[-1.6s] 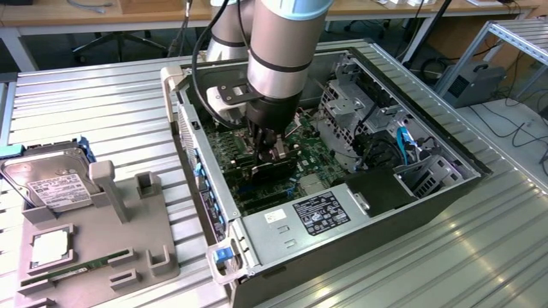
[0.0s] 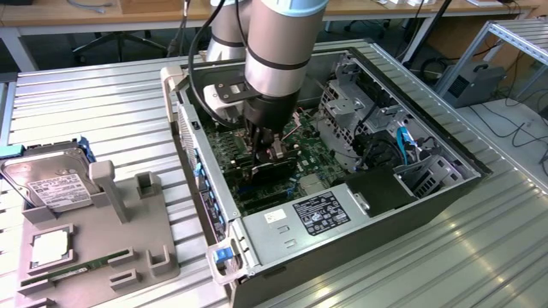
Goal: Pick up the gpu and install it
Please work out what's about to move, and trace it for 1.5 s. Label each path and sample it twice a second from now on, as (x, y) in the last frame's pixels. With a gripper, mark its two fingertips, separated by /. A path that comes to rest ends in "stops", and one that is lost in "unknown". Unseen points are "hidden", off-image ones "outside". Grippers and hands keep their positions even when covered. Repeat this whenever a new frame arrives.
gripper: (257, 158)/(258, 158) (258, 154)/(258, 154) (260, 148)/(260, 148) (262, 141)/(262, 141)

